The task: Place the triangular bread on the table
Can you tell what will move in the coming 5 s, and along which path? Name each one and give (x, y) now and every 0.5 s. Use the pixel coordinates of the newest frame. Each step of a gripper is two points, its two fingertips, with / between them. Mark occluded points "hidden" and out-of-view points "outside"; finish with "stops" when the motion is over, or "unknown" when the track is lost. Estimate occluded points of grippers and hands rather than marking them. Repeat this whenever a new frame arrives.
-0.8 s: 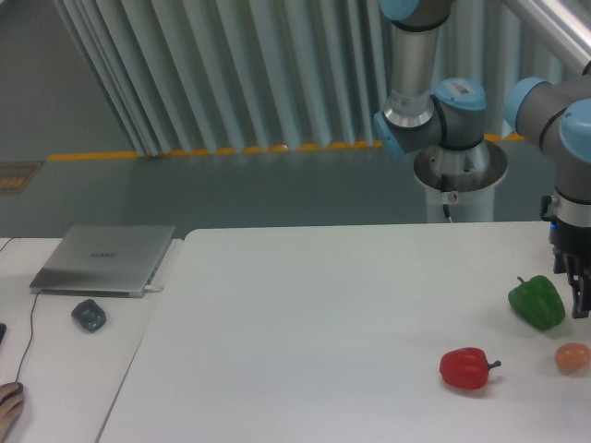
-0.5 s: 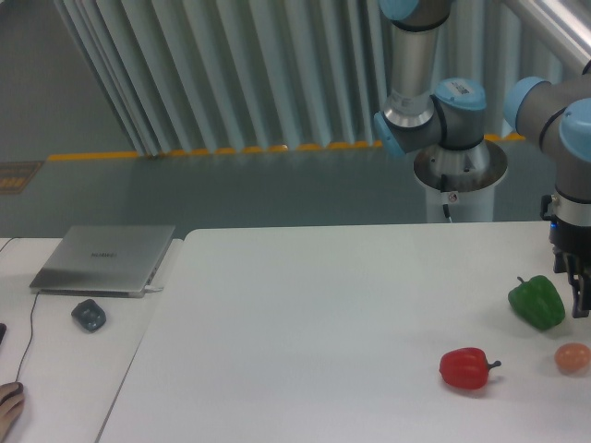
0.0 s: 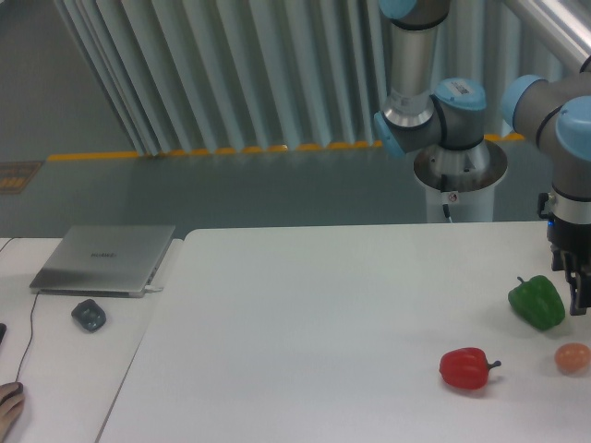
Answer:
gripper: (581, 311)/(562, 270) outside/(570, 272) outside/(584, 273) outside outside outside outside outside outside outside outside

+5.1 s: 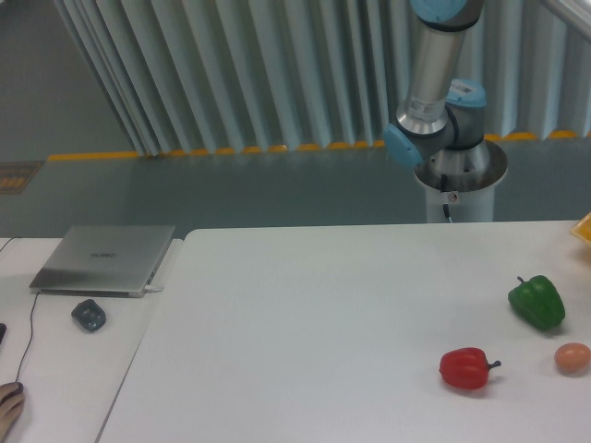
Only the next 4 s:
triangular bread: hidden hidden hidden (545, 262) (491, 268) (483, 309) (487, 344) stops
red bell pepper: (465, 368) (465, 368) (465, 368) (465, 368) (465, 368) (458, 384) (452, 398) stops
gripper: outside outside outside (529, 250)/(529, 250) (493, 264)/(477, 240) (499, 273)/(475, 240) (514, 273)/(490, 240) outside/(581, 233) outside/(589, 244)

